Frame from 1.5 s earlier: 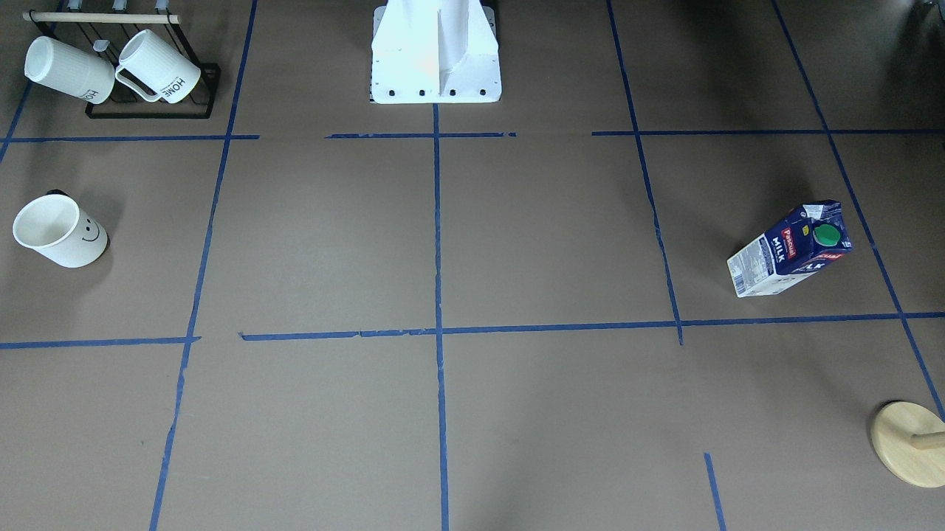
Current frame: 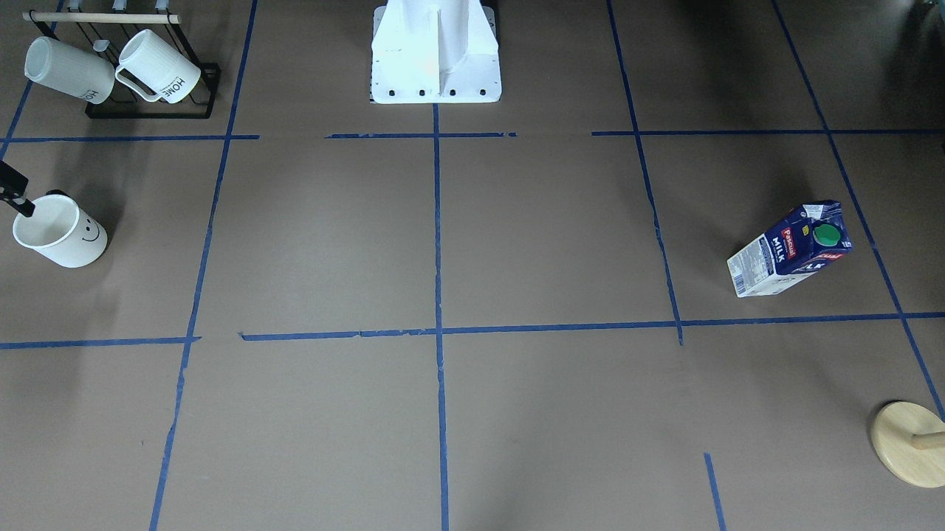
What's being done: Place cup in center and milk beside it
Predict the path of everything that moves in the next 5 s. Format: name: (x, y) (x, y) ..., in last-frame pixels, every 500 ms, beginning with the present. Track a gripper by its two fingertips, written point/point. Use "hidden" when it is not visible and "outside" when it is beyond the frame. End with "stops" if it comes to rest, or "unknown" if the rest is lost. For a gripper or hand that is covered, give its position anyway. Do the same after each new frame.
white smiley mug with black handle: (61, 230) (61, 230) (61, 230) (84, 233) (132, 238) (179, 243) (301, 269) (390, 285) (404, 278) stops
robot's right gripper: (29, 214)/outside (50, 226)/outside (50, 233)/(3, 239) (35, 239)/(29, 240) (54, 233)/(50, 234) (150, 245)/(146, 245) (307, 274)/(303, 274) (370, 281)/(366, 280) (382, 274)/(378, 273) (388, 271)/(377, 270) (380, 271)/(324, 263)

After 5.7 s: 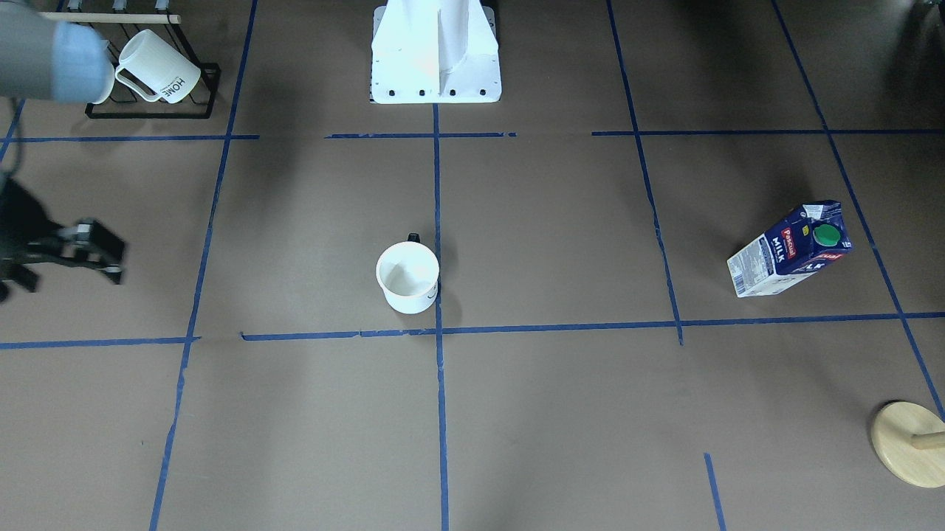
blue and white milk carton: (789, 249) (789, 249) (789, 249) (789, 249) (789, 249) (789, 249) (789, 249) (790, 247) (785, 247) (727, 250) (641, 254)
robot's left gripper: outside outside (941, 215)/(878, 206) (862, 219)/(803, 214) (860, 223)/(801, 220) (854, 228)/(797, 226) (846, 233)/(789, 233) (832, 240)/(778, 238) (812, 244)/(784, 242) (791, 239)/(762, 238) (652, 236)/(622, 236)
robot's right gripper: (122, 277)/(45, 285) outside outside outside outside outside outside outside outside stops

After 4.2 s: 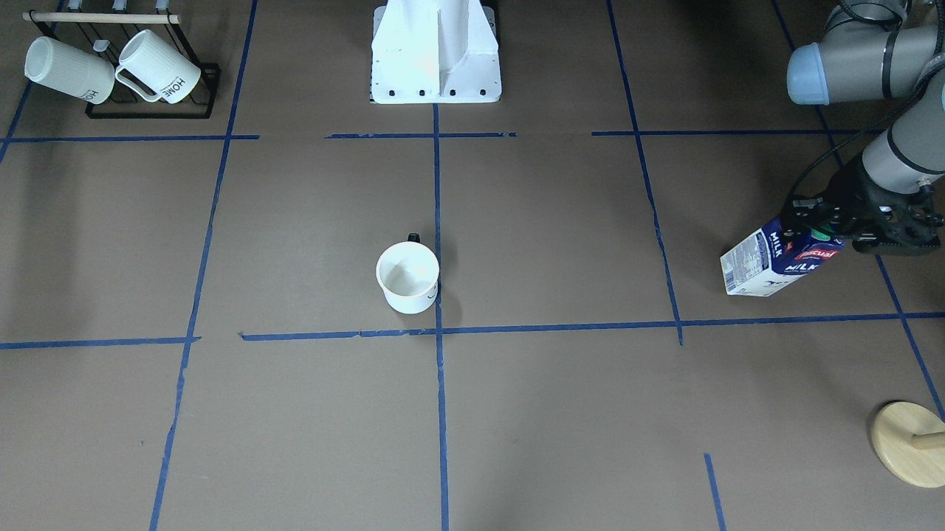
blue and white milk carton: (783, 248) (696, 251) (609, 255) (546, 255) (508, 251) (469, 248) stops
robot's left gripper: (808, 242)/(781, 241) (765, 238)/(735, 236) (595, 243)/(565, 244) (489, 248)/(460, 250) (476, 242)/(448, 244) (486, 241)/(443, 245) (504, 238)/(443, 242) (638, 225)/(571, 220) (877, 220)/(808, 205) outside/(920, 169) outside/(934, 150)

